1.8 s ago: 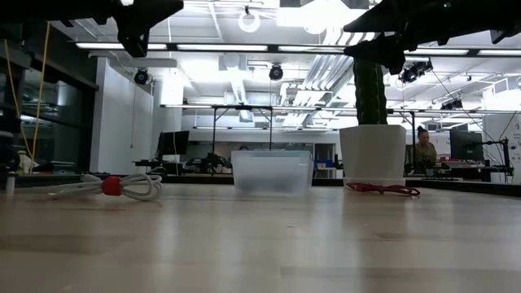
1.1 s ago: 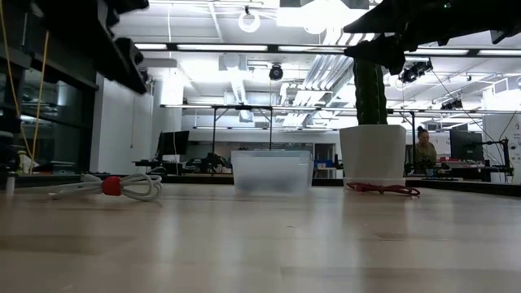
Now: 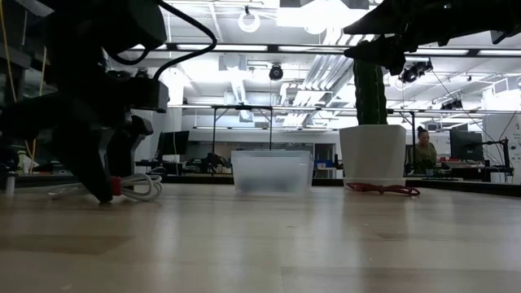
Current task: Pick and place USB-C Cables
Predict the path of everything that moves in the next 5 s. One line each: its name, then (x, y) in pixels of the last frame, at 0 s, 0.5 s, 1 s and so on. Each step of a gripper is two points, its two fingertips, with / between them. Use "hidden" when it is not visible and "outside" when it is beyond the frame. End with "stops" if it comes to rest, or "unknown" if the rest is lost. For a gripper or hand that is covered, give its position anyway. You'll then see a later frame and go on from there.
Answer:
white coiled cable with red strap: (107, 187) (107, 187) (107, 187) (123, 168) (138, 149) (239, 50) (230, 44) (211, 18) (210, 19) (216, 22) (247, 28)
robot's left gripper: (127, 199)/(106, 208) (127, 200)/(106, 208) (119, 204)/(113, 206) (115, 205)/(113, 205) (150, 159)/(148, 159) (248, 52)/(248, 51) (239, 39)/(239, 37) (220, 6)/(220, 4) (221, 7)/(220, 5) (221, 9)/(221, 6) (254, 20)/(254, 18)
robot's right gripper: (343, 33)/(344, 54) (343, 33)/(343, 54) (343, 33)/(343, 54) (343, 33)/(343, 54) (343, 34)/(344, 55) (344, 39)/(345, 59) (344, 40)/(345, 60) (344, 40)/(345, 60) (344, 40)/(345, 60) (343, 40)/(344, 60) (298, 35)/(300, 56)

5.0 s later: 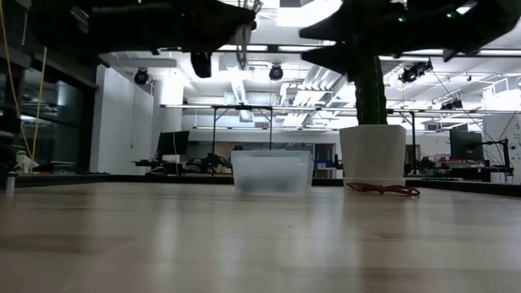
white coiled cable with red strap: (247, 28) (255, 12) (255, 12) (254, 17) (259, 15) (271, 18) (273, 20) stops
robot's left gripper: (254, 20)/(254, 18) outside outside (266, 14)/(266, 12) (266, 10)/(267, 8) (286, 12)/(287, 10) (286, 12)/(287, 10) (286, 12)/(287, 10) (286, 11)/(286, 9) (285, 17)/(287, 7) (281, 21)/outside
robot's right gripper: (298, 35)/(300, 56) (263, 33)/(263, 58) (254, 15)/(251, 45) (266, 8)/(262, 38) (262, 8)/(260, 37) (259, 9)/(256, 39) (263, 12)/(258, 42) (263, 16)/(258, 42) (261, 29)/(260, 31) (261, 30)/(261, 32) (262, 36)/(262, 38)

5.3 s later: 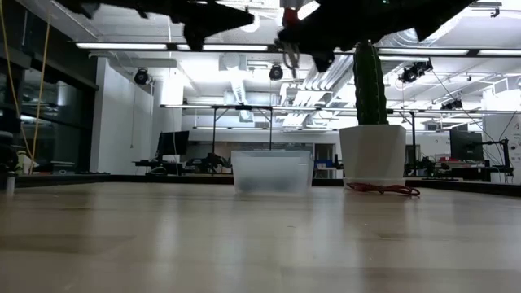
white coiled cable with red strap: (291, 25) (324, 35) (358, 44) (322, 87) (292, 122) (291, 126) (291, 130) (290, 130) (284, 127) (279, 130) (277, 137)
robot's left gripper: (255, 16)/outside (210, 15)/outside (188, 5)/outside (188, 5)/outside (188, 6)/outside (188, 6)/outside (188, 9)/outside stops
robot's right gripper: (279, 40)/(278, 42) (338, 55)/(338, 57) (342, 54)/(341, 56) (301, 79)/(302, 80) (289, 143)/(290, 143) (288, 144)/(290, 144) (288, 144)/(289, 145) (287, 144)/(289, 145) (281, 138)/(283, 139) (268, 148)/(269, 150) (271, 156)/(274, 158)

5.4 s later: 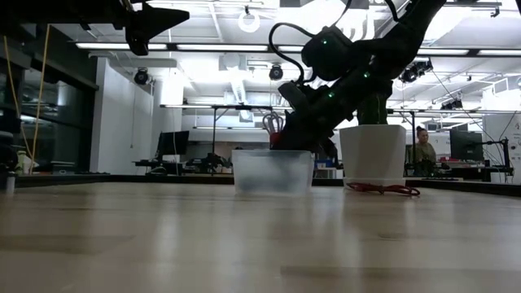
white coiled cable with red strap: (275, 142) (274, 143) (280, 177) stops
translucent plastic bin: (272, 172) (274, 172) (286, 173) stops
robot's right gripper: (271, 156)/(274, 159) (270, 155)/(276, 159) (268, 148)/(280, 157) (277, 91)/(286, 100) (315, 56)/(319, 71) (338, 2)/(330, 26) (338, 1)/(330, 26) (327, 38)/(326, 59) (366, 135)/(381, 136) (373, 175)/(390, 172) (369, 192)/(387, 189)

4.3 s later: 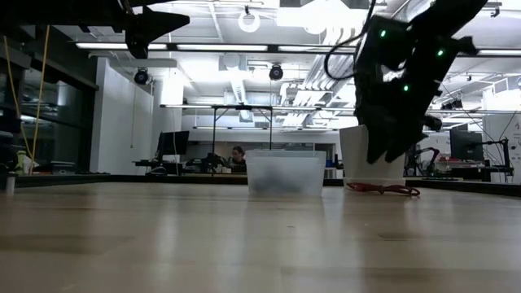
red coiled cable: (383, 190) (383, 190) (383, 190) (379, 189) (379, 188) (371, 151) (363, 104) (356, 58) (349, 21) (342, 25) (320, 64)
robot's right gripper: (370, 160)/(386, 159) (372, 191)/(390, 187) (370, 193)/(388, 190) (377, 192)/(378, 192) (378, 192)/(378, 192) (368, 159)/(369, 159) (363, 120)/(363, 120) (354, 80)/(354, 81) (341, 13)/(341, 14) (339, 13)/(338, 13) (296, 64)/(296, 64)

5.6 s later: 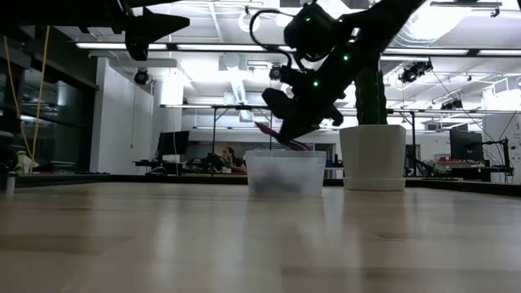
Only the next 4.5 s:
red coiled cable: (284, 139) (288, 152) (292, 165) (295, 173) (295, 173) (295, 173) (296, 174) (295, 175) (291, 176) (290, 177)
robot's right gripper: (279, 139)/(279, 139) (285, 137)/(286, 137) (285, 157)/(285, 157) (285, 171)/(286, 172) (281, 171)/(286, 172) (280, 170)/(287, 172) (277, 169)/(291, 171) (270, 161)/(284, 163) (278, 135)/(290, 135) (343, 122)/(351, 117)

